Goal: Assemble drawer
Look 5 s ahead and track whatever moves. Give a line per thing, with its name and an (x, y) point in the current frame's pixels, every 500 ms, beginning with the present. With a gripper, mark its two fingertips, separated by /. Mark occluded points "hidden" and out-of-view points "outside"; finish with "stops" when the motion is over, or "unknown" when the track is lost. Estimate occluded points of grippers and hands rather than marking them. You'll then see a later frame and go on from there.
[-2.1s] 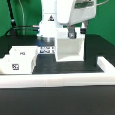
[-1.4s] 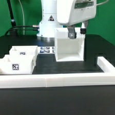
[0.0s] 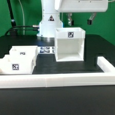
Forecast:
white drawer housing: (70, 44) (70, 44) (70, 44) (70, 44) (70, 44) (70, 45) (70, 47) (72, 52) (74, 54) (74, 54) (75, 53)
gripper: (73, 25)/(88, 25) (73, 25)/(89, 24) (73, 27)/(89, 26) (73, 33)/(89, 32) (80, 34)/(84, 33) (81, 33)/(82, 33) (82, 35)/(83, 35) (86, 40)/(87, 40) (88, 42)/(89, 42) (89, 42)/(90, 42) (91, 43)/(92, 43)

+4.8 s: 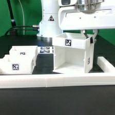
white drawer housing: (73, 53) (78, 53) (84, 52) (88, 51) (93, 56) (95, 57) stops
gripper: (90, 43)/(91, 43) (92, 43)/(93, 43) (93, 43)/(93, 43) (95, 43)/(95, 44) (100, 47)/(101, 48) (102, 49)/(103, 49) (100, 48)/(107, 51) (96, 42)/(107, 44) (90, 33)/(102, 33) (78, 31)/(98, 30) (72, 31)/(94, 28)

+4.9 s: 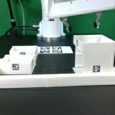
white drawer with knob: (17, 65) (17, 65) (17, 65) (17, 65) (17, 65) (17, 65) (17, 65) (17, 65) (17, 65) (18, 64) (21, 62)
gripper: (72, 31)/(94, 28) (57, 33)/(78, 31) (43, 36)/(64, 35) (37, 41)/(57, 40) (28, 53)/(47, 53) (28, 54)/(47, 53) (24, 61)/(42, 61) (23, 65)/(41, 65) (29, 65)/(37, 65) (32, 65)/(34, 65) (35, 64)/(36, 64)

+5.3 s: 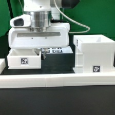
white drawer with knob: (25, 59) (31, 61) (35, 62) (41, 63) (46, 63) (53, 65) (57, 67) (58, 67) (60, 68) (62, 68) (64, 67)
gripper: (39, 59)/(41, 59) (40, 61)/(41, 60) (39, 61)/(40, 60) (42, 61)/(42, 61) (42, 62)/(42, 61) (44, 62)/(44, 62) (52, 64)/(52, 64) (54, 64)/(54, 64) (54, 64)/(54, 64) (56, 65)/(56, 64) (58, 65)/(58, 65)

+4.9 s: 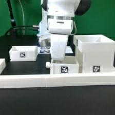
white drawer with knob: (64, 67) (65, 68) (67, 68) (68, 68) (70, 68) (71, 69) stops
gripper: (58, 65)/(58, 65) (58, 65)/(58, 65) (59, 65)/(59, 65) (61, 65)/(61, 65) (61, 65)/(61, 65) (62, 66)/(62, 64) (63, 63)/(62, 57) (55, 53)/(54, 47) (47, 55)/(47, 48) (43, 60)/(42, 53) (46, 70)/(46, 61)

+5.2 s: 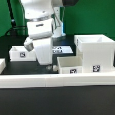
white drawer with knob: (72, 69) (79, 69) (87, 68) (89, 68) stops
gripper: (49, 69)/(49, 61) (60, 67)/(60, 59) (67, 67)/(68, 58) (60, 63)/(62, 55) (47, 50)/(51, 44) (42, 47)/(47, 41) (31, 43)/(42, 38) (30, 42)/(45, 38) (28, 46)/(45, 44) (29, 46)/(45, 45) (31, 48)/(46, 47)

